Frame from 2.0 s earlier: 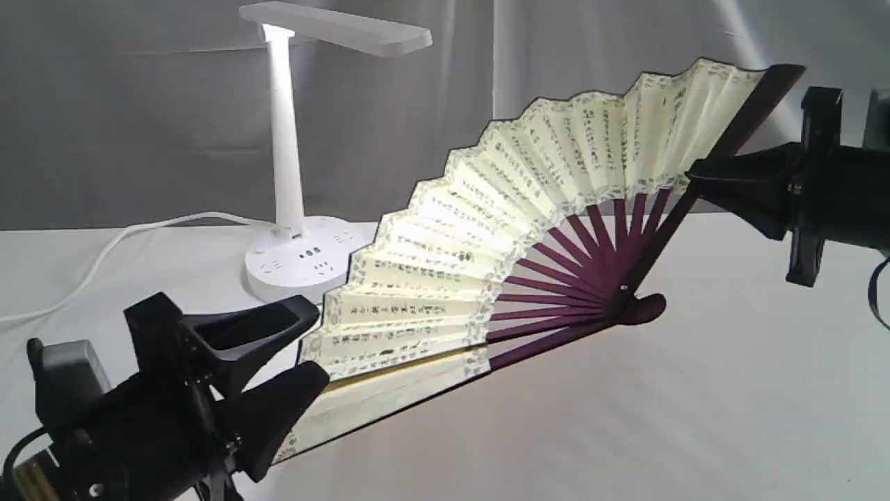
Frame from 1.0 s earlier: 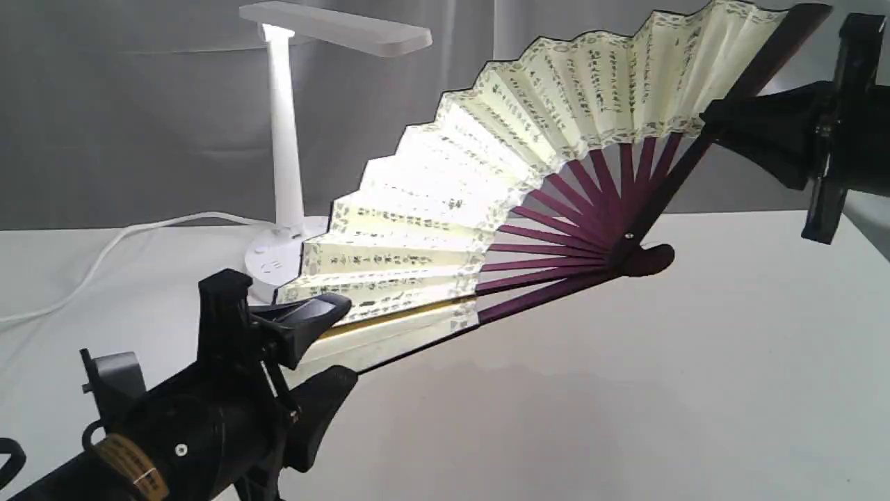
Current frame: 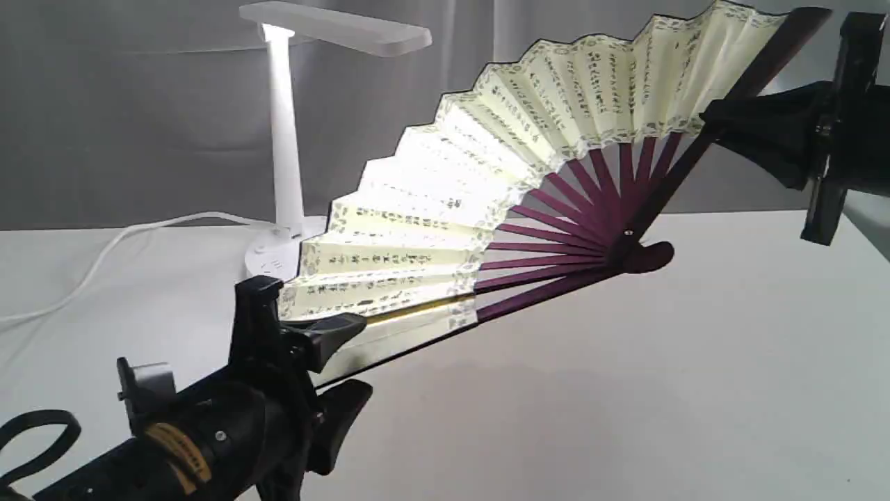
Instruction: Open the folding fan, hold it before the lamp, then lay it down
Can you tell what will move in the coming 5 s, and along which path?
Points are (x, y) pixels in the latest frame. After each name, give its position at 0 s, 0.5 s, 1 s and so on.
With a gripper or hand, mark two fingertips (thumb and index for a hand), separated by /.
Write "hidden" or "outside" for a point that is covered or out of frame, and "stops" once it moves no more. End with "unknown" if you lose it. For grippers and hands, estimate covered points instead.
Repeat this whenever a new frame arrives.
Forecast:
cream folding fan with maroon ribs: (534, 199) (545, 200) (523, 207) (526, 235) (521, 246) (507, 235) (486, 212) (447, 171) (421, 146) (400, 127) (378, 109)
robot's left gripper: (368, 391)/(361, 324) (387, 342)/(384, 329) (370, 342)/(368, 336) (409, 384)/(407, 379) (417, 390)/(415, 386) (401, 374)/(400, 371) (382, 352)/(381, 349) (336, 307)/(335, 304) (301, 265)/(299, 262) (285, 242)/(283, 239) (262, 208)/(261, 205)
robot's right gripper: (700, 118)/(700, 126) (701, 125)/(701, 133) (703, 132)/(703, 140) (708, 135)/(709, 143) (716, 138)/(717, 146) (717, 135)/(718, 143) (726, 108)/(726, 116) (709, 80)/(710, 88) (671, 46)/(672, 54) (670, 44)/(670, 53) (663, 1)/(664, 11)

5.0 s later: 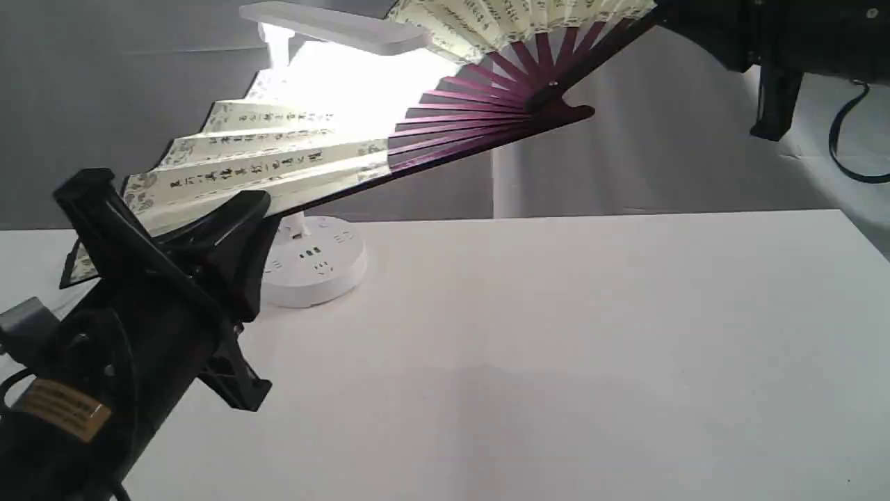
cream folding fan with maroon ribs: (378, 109) (378, 109) (378, 109) (405, 138) (432, 168) (459, 198) (501, 232) (534, 267) (563, 296) (581, 320) (595, 347)
human hand: outside outside (758, 181)/(777, 193) (570, 145)/(589, 161) (382, 109)/(401, 129) (195, 74)/(213, 96) (67, 102)/(81, 107) (60, 98)/(75, 101) (49, 102)/(65, 104) outside outside
robot's left gripper: (262, 208)/(261, 205) (263, 208)/(261, 206) (263, 208)/(261, 206) (267, 215)/(265, 212) (290, 252)/(289, 249) (305, 291)/(304, 288) (342, 341)/(342, 337) (378, 347)/(378, 344) (397, 381)/(397, 376) (410, 408)/(410, 403) (406, 457)/(410, 440)
robot's right gripper: (663, 1)/(664, 11) (663, 1)/(664, 11) (663, 1)/(663, 11) (663, 3)/(663, 13) (666, 58)/(666, 67) (674, 128)/(675, 136) (694, 174)/(697, 182) (717, 199)/(721, 207) (742, 264)/(746, 273) (752, 298)/(756, 306) (760, 351)/(766, 362)

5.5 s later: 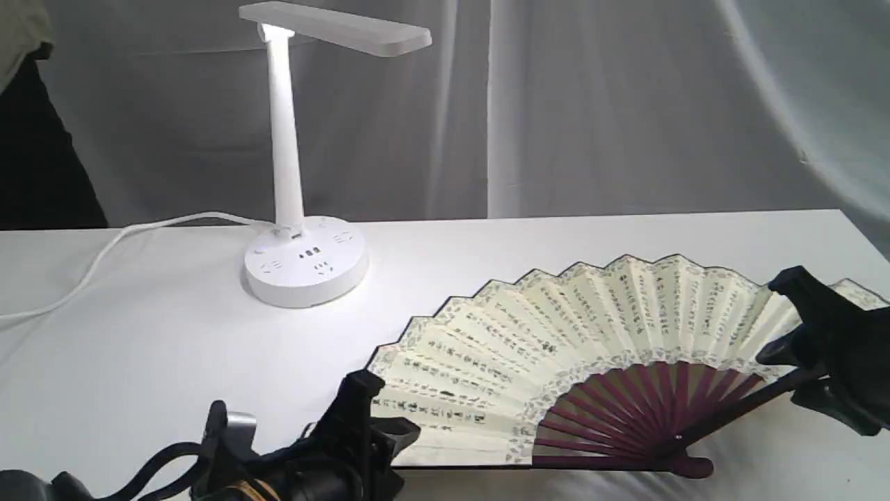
cream folding fan with maroon ribs: (609, 373) (629, 379) (623, 397) (605, 390) (598, 387) stops
robot's left gripper: (405, 483)/(419, 431) (425, 477)/(441, 427) (432, 452)/(452, 405) (356, 399)/(384, 362) (188, 338)/(228, 308) (11, 328)/(11, 328) outside (5, 361)/(5, 361) outside outside outside
robot's right gripper: (759, 355)/(793, 394) (765, 347)/(828, 410) (745, 405)/(814, 463) (716, 413)/(785, 466) (733, 395)/(810, 438) (815, 404)/(838, 411) (833, 385)/(833, 385) outside outside outside outside

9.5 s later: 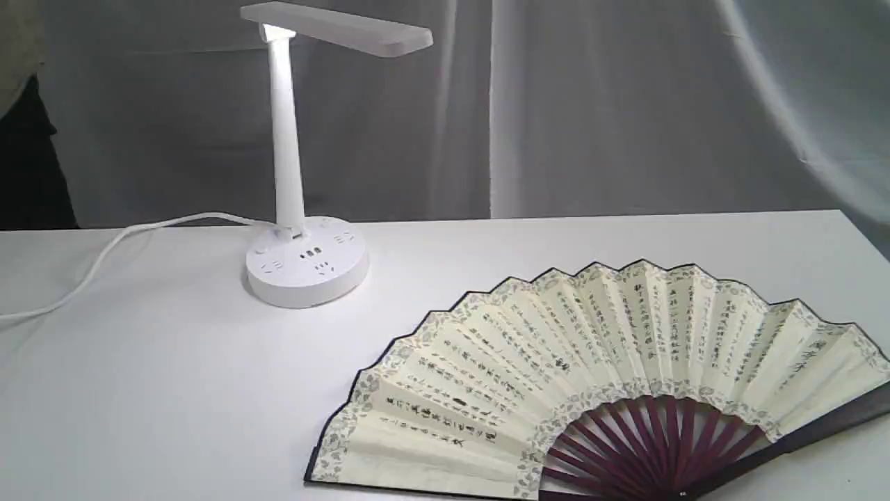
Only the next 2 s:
human hand: outside outside outside (28, 77)/(44, 96) (17, 31)/(31, 46)

